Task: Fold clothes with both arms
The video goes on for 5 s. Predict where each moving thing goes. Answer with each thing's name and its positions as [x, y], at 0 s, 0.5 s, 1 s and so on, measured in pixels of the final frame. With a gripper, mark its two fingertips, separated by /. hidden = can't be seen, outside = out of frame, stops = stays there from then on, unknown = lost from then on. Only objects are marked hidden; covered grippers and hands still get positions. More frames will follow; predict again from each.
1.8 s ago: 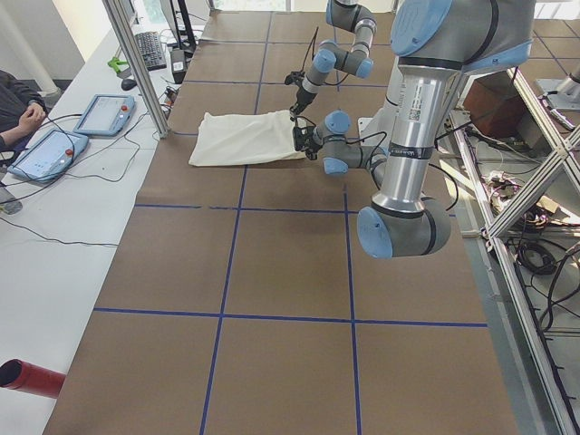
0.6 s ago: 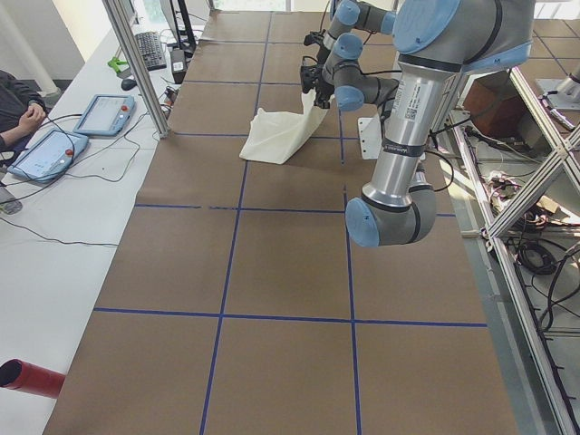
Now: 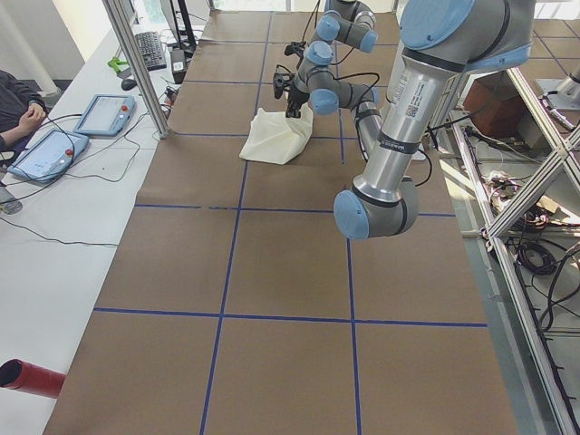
robot's left gripper: [283, 118]/[283, 118] [262, 125]/[262, 124] [254, 134]/[254, 133] [253, 135]/[253, 134] [252, 135]/[255, 119] [251, 135]/[255, 117] [252, 136]/[256, 119] [252, 136]/[256, 118] [257, 139]/[260, 121] [270, 143]/[274, 125] [273, 139]/[274, 133]
robot's right gripper: [289, 98]/[289, 97] [277, 104]/[278, 103] [273, 105]/[273, 105] [266, 109]/[269, 107] [260, 112]/[269, 103] [273, 123]/[279, 112] [270, 125]/[274, 112] [248, 114]/[255, 101] [229, 95]/[239, 84] stops

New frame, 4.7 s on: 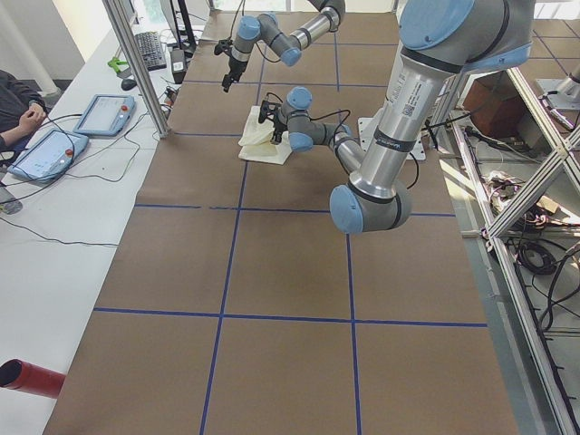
cream cloth garment: [270, 137] [269, 138] [268, 139] [267, 140] [270, 144] [272, 147] stops
robot's left gripper: [272, 142]/[275, 127] [273, 139]/[274, 135] [273, 142]/[273, 141] [273, 153]/[273, 153] [275, 164]/[275, 164] [274, 167]/[276, 162] [274, 161]/[279, 142] [285, 160]/[288, 140] [284, 172]/[287, 152] [280, 163]/[283, 143] [272, 149]/[277, 129]
robot's right gripper: [227, 92]/[237, 82] [227, 92]/[237, 82] [228, 94]/[238, 84] [230, 95]/[240, 85] [230, 96]/[240, 85] [230, 96]/[240, 86] [230, 96]/[240, 86] [230, 96]/[240, 86] [231, 97]/[240, 86] [231, 96]/[240, 86] [237, 83]/[242, 73]

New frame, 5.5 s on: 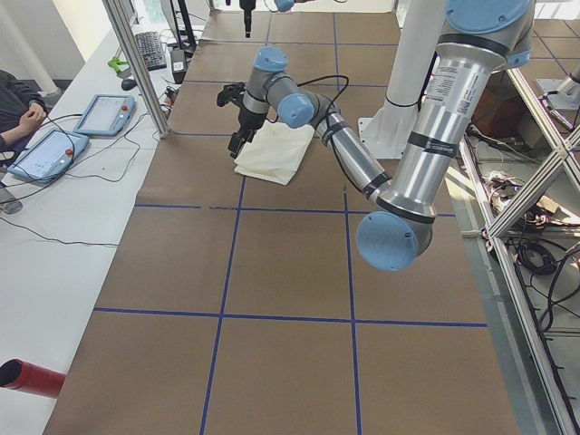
robot's left gripper: [234, 156]/[248, 142] [227, 225]/[244, 204] [240, 287]/[254, 259] [253, 307]/[265, 277] [271, 309]/[280, 277] [278, 307]/[286, 275] stops
robot's right gripper: [248, 39]/[248, 29] [275, 15]/[274, 7] [292, 12]/[293, 5] [295, 9]/[295, 2] stops

